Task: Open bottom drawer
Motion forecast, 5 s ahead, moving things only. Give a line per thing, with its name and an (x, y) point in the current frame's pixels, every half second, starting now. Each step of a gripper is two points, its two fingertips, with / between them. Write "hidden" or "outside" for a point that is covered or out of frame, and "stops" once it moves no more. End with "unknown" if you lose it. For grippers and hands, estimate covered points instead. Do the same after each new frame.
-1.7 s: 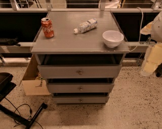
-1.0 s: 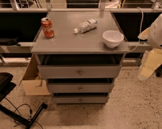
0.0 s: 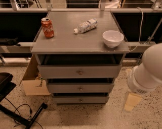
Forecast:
robot gripper with yellow fingers: (127, 71)/(127, 110) (122, 87)/(123, 122) (120, 94)/(120, 127) (118, 98)/(119, 128) (117, 101)/(119, 128) (113, 100)/(114, 126) (109, 100)/(110, 124) (107, 99)/(108, 123) (106, 100)/(107, 123) (101, 100)/(103, 122) (96, 100)/(100, 120)

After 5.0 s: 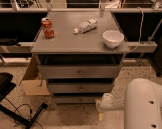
gray drawer with round knob: (81, 98) (81, 98) (81, 98) (81, 98) (81, 98) (81, 99) (81, 100) (81, 101) stops
robot gripper with yellow fingers: (96, 100)/(100, 120) (94, 97)/(98, 116) (92, 95)/(95, 113) (92, 94)/(93, 111) (91, 95)/(91, 109) (91, 98)/(91, 104) (92, 100)/(92, 104) (92, 102)/(92, 106) (92, 103)/(93, 107) (93, 103)/(93, 107) (93, 104)/(93, 108)

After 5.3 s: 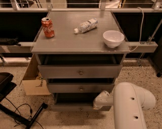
robot gripper with yellow fingers: (93, 105)/(94, 109) (94, 106)/(94, 109) (94, 106)/(94, 110) (94, 107)/(94, 111) (94, 108)/(95, 112) (95, 109)/(95, 113) (95, 110)/(95, 113) (95, 110)/(95, 113) (95, 110)/(95, 114) (95, 108)/(96, 116) (96, 103)/(97, 123)

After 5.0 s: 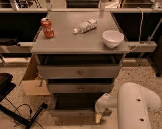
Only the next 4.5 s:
robot gripper with yellow fingers: (96, 103)/(97, 123) (96, 106)/(98, 124) (97, 111)/(97, 125) (97, 113)/(97, 122) (97, 114)/(97, 120) (97, 114)/(97, 119) (97, 113)/(97, 119) (97, 113)/(97, 120) (97, 109)/(98, 124) (97, 107)/(99, 128)

